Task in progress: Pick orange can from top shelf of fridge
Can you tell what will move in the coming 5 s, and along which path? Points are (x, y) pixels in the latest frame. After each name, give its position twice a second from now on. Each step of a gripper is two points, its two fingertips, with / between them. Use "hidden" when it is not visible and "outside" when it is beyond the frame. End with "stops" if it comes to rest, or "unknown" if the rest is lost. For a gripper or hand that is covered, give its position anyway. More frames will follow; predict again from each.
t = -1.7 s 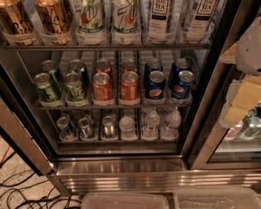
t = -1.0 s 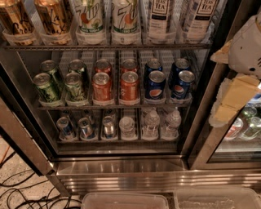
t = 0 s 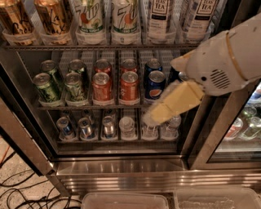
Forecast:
robot gripper: (145, 121)/(172, 63) (131, 122)/(162, 62) (118, 123)/(152, 62) (99, 128)/(135, 66) (80, 113)/(120, 59) (73, 94)/(117, 47) (71, 93)/(117, 48) (72, 96)/(120, 54) (56, 108)/(112, 63) (35, 118)/(97, 66) (30, 115)/(92, 62)

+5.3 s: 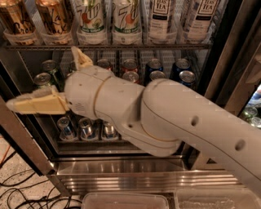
robot gripper: (7, 104)/(73, 48) (0, 93)/(55, 38) (0, 88)/(51, 38) (0, 84)/(53, 38) (0, 81)/(56, 38) (0, 79)/(58, 37) (0, 78)/(58, 36) (0, 73)/(60, 33) (0, 69)/(61, 29) (1, 66)/(57, 31) (4, 56)/(44, 34)

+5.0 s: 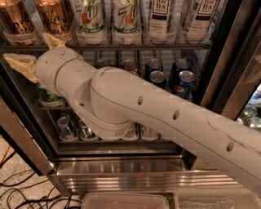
robot gripper: (4, 56)/(44, 34) (1, 57)/(45, 33) (0, 55)/(44, 30) (0, 52)/(42, 26) (0, 47)/(38, 22) (0, 40)/(36, 17) (0, 34)/(34, 13) (0, 33)/(34, 11) (0, 31)/(32, 8) (0, 30)/(29, 7) (0, 28)/(25, 5)

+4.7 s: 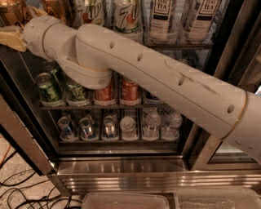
orange La Croix can: (16, 19) (15, 19) (14, 19) (14, 18) (14, 18) (15, 17) (16, 15) (17, 15) (20, 16) (13, 12) (6, 8)
robot gripper: (0, 30)/(28, 7) (0, 27)/(23, 4) (0, 24)/(19, 2) (0, 16)/(17, 3) (0, 16)/(17, 3) (0, 16)/(18, 2) (0, 15)/(19, 0) (0, 16)/(21, 0) (0, 17)/(27, 0) (0, 14)/(19, 0) (0, 9)/(13, 0)

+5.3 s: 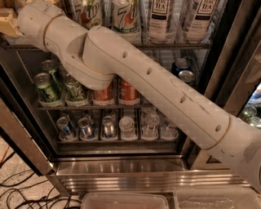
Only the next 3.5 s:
orange La Croix can: (6, 7) (7, 9) (9, 13) (12, 20) (18, 28) (30, 30) (42, 33) (54, 39)
robot gripper: (0, 9)/(13, 0) (0, 11)/(14, 0) (0, 17)/(17, 0) (0, 25)/(21, 1) (0, 36)/(29, 3) (5, 38)/(41, 7) (16, 41)/(53, 12) (30, 46)/(67, 23)

